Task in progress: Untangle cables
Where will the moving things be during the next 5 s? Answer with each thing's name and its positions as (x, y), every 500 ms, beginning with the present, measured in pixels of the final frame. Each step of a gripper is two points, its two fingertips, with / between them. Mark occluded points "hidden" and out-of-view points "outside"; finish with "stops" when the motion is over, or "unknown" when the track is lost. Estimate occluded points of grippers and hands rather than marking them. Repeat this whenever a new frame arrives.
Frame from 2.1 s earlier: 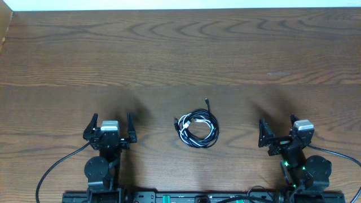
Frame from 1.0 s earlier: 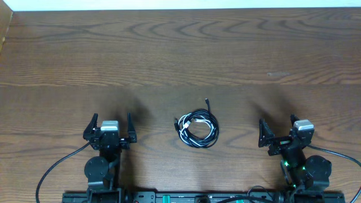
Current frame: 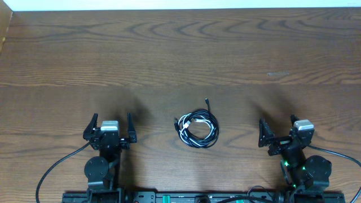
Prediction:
black cable: (199, 127) (199, 127) (199, 127) (199, 127) (199, 127) (199, 127) (199, 127) (199, 127) (197, 129) (196, 129) (191, 129)
white cable: (195, 129) (195, 129) (195, 129) (195, 129) (195, 129) (195, 129) (195, 129) (195, 129) (193, 130) (193, 130) (188, 132)
robot's left gripper: (98, 115)/(129, 116) (97, 114)/(128, 116) (110, 105)/(142, 115) (111, 93)/(144, 110) (136, 121)/(158, 123) (123, 115)/(150, 115) (123, 116)/(151, 117) (123, 116)/(151, 117) (125, 120)/(150, 120) stops
robot's right gripper: (261, 120)/(289, 116) (268, 116)/(297, 115) (264, 115)/(294, 107) (248, 103)/(271, 94) (226, 113)/(248, 110) (214, 110)/(241, 103) (197, 115)/(218, 116) (197, 129)/(217, 133) (191, 143)/(208, 147) (198, 139)/(213, 142) (206, 137)/(206, 137)

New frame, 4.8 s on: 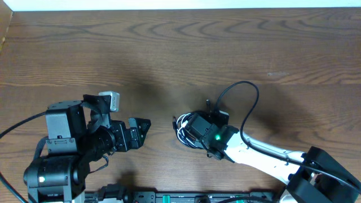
black cable: (196, 129) (186, 129) (189, 120) (208, 109) (208, 109) (208, 109) (197, 105) (189, 102) stops
white cable: (192, 130) (183, 134) (186, 130) (201, 118) (201, 118) (201, 118) (190, 115) (183, 113) stops
robot's left gripper: (125, 120)/(150, 121) (125, 121)/(150, 121) (130, 126)/(148, 126) (132, 133)/(150, 133) (138, 126)/(155, 128) (140, 124)/(156, 126) (140, 123)/(156, 126) (139, 123)/(156, 126) (124, 124)/(143, 124) (102, 122)/(121, 113) (104, 126)/(123, 116)
robot's right gripper: (202, 136)/(211, 139) (202, 133)/(202, 133) (196, 91)/(196, 91) (256, 81)/(256, 81) (212, 118)/(222, 117) (200, 132)/(209, 135) (191, 134)/(192, 134) (195, 120)/(195, 120) (190, 110)/(213, 98) (185, 127)/(198, 108) (176, 136)/(182, 123)

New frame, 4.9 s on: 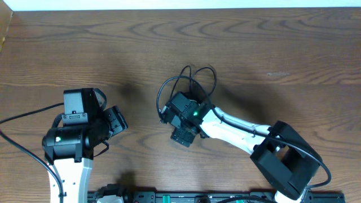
black cable: (189, 102) (185, 104) (182, 105) (181, 107) (181, 107) (181, 106) (179, 106) (163, 110) (154, 118) stops
white cable: (183, 113) (180, 114) (177, 115) (178, 116) (178, 116) (178, 116) hidden hidden (154, 125) stops
robot's left gripper: (104, 126)/(123, 116) (104, 127)/(123, 118) (105, 130)/(123, 120) (106, 129)/(124, 119) (88, 113)/(107, 103) (85, 121)/(107, 110) (86, 125)/(109, 114) (87, 130)/(110, 119) (96, 125)/(117, 118) (119, 124)/(136, 123) (137, 122)/(151, 120)
robot's right gripper: (176, 138)/(184, 122) (176, 129)/(176, 129) (173, 121)/(173, 121) (188, 81)/(198, 72) (172, 123)/(187, 103) (162, 135)/(173, 115) (164, 132)/(166, 128) (168, 132)/(168, 132) (164, 92)/(164, 92) (173, 111)/(186, 92) (178, 108)/(193, 89)

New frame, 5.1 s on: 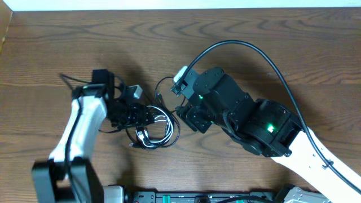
black cable: (154, 120) (154, 120) (154, 117) (166, 116) (186, 94) (193, 99) (182, 164) stops
white cable: (155, 127) (156, 127) (158, 125) (169, 124) (185, 98) (190, 100) (189, 166) stops
robot's left gripper: (140, 122)/(153, 121) (153, 122)/(167, 122) (160, 119)/(173, 119) (183, 121)/(188, 122) (196, 107)/(197, 107) (197, 77)/(197, 78) (194, 93)/(194, 106) (164, 74)/(167, 84) (94, 73)/(99, 75) (96, 78)/(104, 83) (97, 79)/(104, 84)
robot's right gripper: (178, 108)/(194, 90) (180, 110)/(196, 91) (182, 112)/(197, 93) (183, 113)/(198, 94) (201, 100)/(201, 100) (232, 91)/(232, 91) (218, 100)/(246, 83) (213, 118)/(242, 97) (197, 150)/(214, 129) (192, 166)/(204, 146) (192, 167)/(206, 147)

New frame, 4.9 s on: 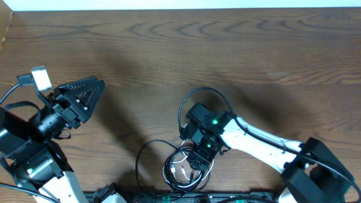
black cable: (182, 165) (182, 165) (179, 160) (177, 125) (179, 96) (184, 78) (195, 77) (199, 79) (195, 85) (190, 90) (188, 91)
white cable: (188, 164) (189, 162) (185, 156) (187, 117) (191, 91) (199, 75) (212, 74) (213, 80) (197, 87) (180, 93) (180, 92)
robot's left gripper: (97, 78)/(104, 83) (98, 79)/(105, 84) (98, 79)/(105, 84) (99, 79)/(105, 84) (114, 82)/(119, 88) (129, 106)/(137, 104) (154, 102)/(168, 107) (176, 88)/(195, 103) (188, 91)/(189, 92) (168, 98)/(169, 98) (162, 91)/(163, 91)
robot's right gripper: (191, 167)/(204, 147) (194, 162)/(205, 146) (188, 139)/(188, 139) (197, 100)/(197, 100) (199, 55)/(199, 55) (196, 54)/(196, 54) (210, 55)/(210, 55) (207, 62)/(207, 62) (212, 71)/(212, 71) (306, 68)/(306, 68) (319, 71)/(323, 72)

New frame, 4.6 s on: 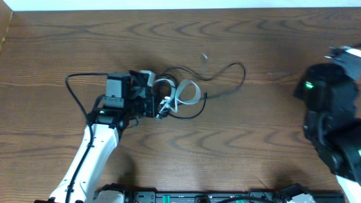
black cable: (190, 91) (187, 91) (185, 91) (182, 90) (178, 90) (176, 91) (176, 91) (175, 92) (175, 92) (193, 94) (195, 96)
white cable: (177, 95) (181, 92) (185, 88) (187, 85) (179, 84) (176, 85) (176, 86) (177, 87) (182, 87) (223, 76) (253, 97)
robot's left gripper: (161, 98)/(161, 98) (168, 90)/(169, 90) (177, 100)/(177, 101) (177, 102)/(178, 103) (175, 94)/(175, 94) (172, 90)/(173, 91) (174, 92)/(174, 93) stops
robot's right gripper: (327, 70)/(327, 70) (298, 69)/(309, 72) (236, 84)/(262, 76) (205, 91)/(223, 79) (196, 87)/(213, 74) (183, 97)/(199, 81) (183, 96)/(196, 83) (186, 89)/(186, 89) (202, 83)/(202, 83) (314, 65)/(314, 65) outside

